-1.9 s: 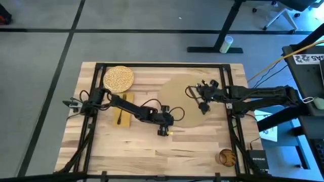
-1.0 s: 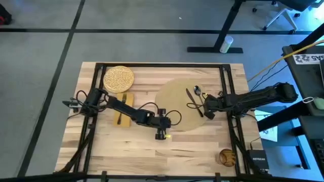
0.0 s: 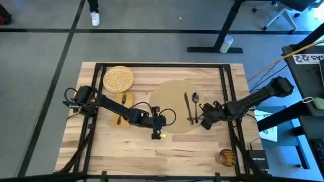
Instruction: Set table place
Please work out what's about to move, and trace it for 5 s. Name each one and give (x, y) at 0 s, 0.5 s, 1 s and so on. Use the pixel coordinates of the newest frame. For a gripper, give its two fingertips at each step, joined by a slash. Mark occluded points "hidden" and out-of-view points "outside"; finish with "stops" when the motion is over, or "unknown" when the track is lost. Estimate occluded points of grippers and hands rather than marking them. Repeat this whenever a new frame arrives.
round tan placemat: (177, 107) (173, 108) (172, 110) (170, 113) stops
table knife: (189, 108) (184, 111) (183, 114) (182, 116) stops
metal spoon: (196, 106) (192, 110) (191, 112) (190, 115) stops
left gripper: (156, 122)/(156, 120) (152, 121)/(152, 119) (150, 124)/(150, 122) (149, 126)/(149, 125) (148, 129)/(149, 124) (142, 118)/(142, 111) (135, 106)/(134, 98) (131, 99)/(128, 91) (130, 99)/(127, 91) (130, 99)/(126, 91) (129, 97)/(126, 92)
right gripper: (204, 116)/(204, 114) (200, 118)/(200, 116) (199, 121)/(199, 119) (200, 125)/(200, 119) (199, 126)/(200, 120) (197, 124)/(197, 120) (194, 122)/(195, 120) stops

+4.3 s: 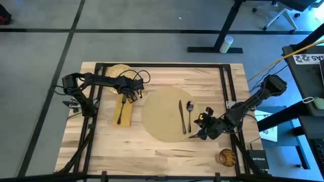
yellow patterned plate: (120, 79) (122, 79) (123, 80) (123, 80) (122, 79) (131, 80) (147, 87) (156, 97) (162, 106) (165, 110) (165, 113)
left gripper: (130, 100)/(126, 91) (129, 98)/(126, 92) (129, 96)/(127, 92) (130, 95)/(129, 92) (129, 93)/(128, 91) (133, 95)/(132, 93) (142, 101)/(141, 99) (148, 110)/(148, 108) (153, 118)/(153, 116) (155, 121)/(155, 119) (155, 124)/(155, 122)

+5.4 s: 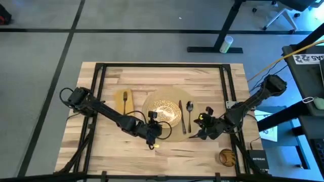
folded yellow napkin: (125, 106) (125, 106) (125, 106) (125, 106) (125, 106) (127, 110) (129, 113) (129, 115) (131, 115) stops
metal fork: (125, 106) (125, 106) (125, 106) (125, 106) (125, 106) (127, 111) (129, 115) (129, 116) (131, 115) stops
left gripper: (154, 125)/(154, 123) (152, 126)/(152, 120) (149, 126)/(149, 118) (137, 122)/(139, 115) (123, 117)/(126, 111) (124, 119)/(127, 116) (125, 121)/(127, 120) (126, 122)/(129, 121) (129, 121)/(131, 121) stops

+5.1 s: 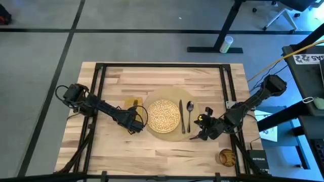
left gripper: (131, 121)/(134, 120) (129, 121)/(134, 119) (125, 121)/(130, 117) (126, 122)/(131, 116) (127, 122)/(132, 116) (128, 121)/(132, 116) (128, 120)/(133, 115) (127, 120)/(132, 115) (127, 125)/(130, 121) stops
right gripper: (194, 122)/(194, 120) (193, 123)/(193, 121) (198, 124)/(199, 122) (200, 123)/(200, 121) (200, 123)/(200, 121) (200, 123)/(200, 121) (200, 123)/(200, 121) (202, 125)/(203, 122) (213, 132)/(213, 127) (219, 143)/(220, 134) (224, 153)/(226, 143)

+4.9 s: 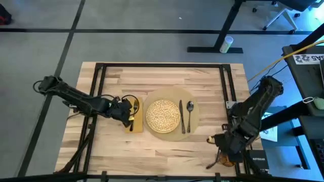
amber drinking glass: (226, 158) (226, 158) hidden hidden hidden hidden (198, 103) (196, 84) (191, 81) (193, 83) (193, 84)
right gripper: (224, 151)/(225, 141) (224, 158)/(226, 148) (224, 159)/(227, 151) (224, 158)/(226, 152) (221, 151)/(222, 145) (211, 127)/(211, 121) (203, 104)/(201, 98) (201, 84)/(198, 79) (194, 80)/(191, 76) (195, 81)/(192, 79) (195, 82)/(192, 79)

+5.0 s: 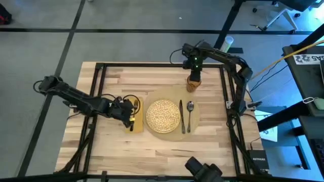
left gripper: (128, 127)/(131, 124) (128, 127)/(131, 124) (128, 127)/(131, 124) (128, 127)/(131, 124) (129, 120)/(131, 117) (134, 114)/(134, 113) (133, 117)/(133, 116) (134, 112)/(134, 110) (131, 105)/(131, 103) (129, 100)/(129, 99) (127, 96)/(127, 94)
right gripper: (195, 82)/(192, 79) (195, 83)/(192, 80) (196, 83)/(192, 80) (198, 82)/(191, 80) (200, 79)/(192, 78) (199, 77)/(191, 75) (187, 91)/(186, 88) (189, 101)/(189, 99) (198, 99)/(198, 97) (200, 97)/(200, 96) (199, 95)/(199, 94)

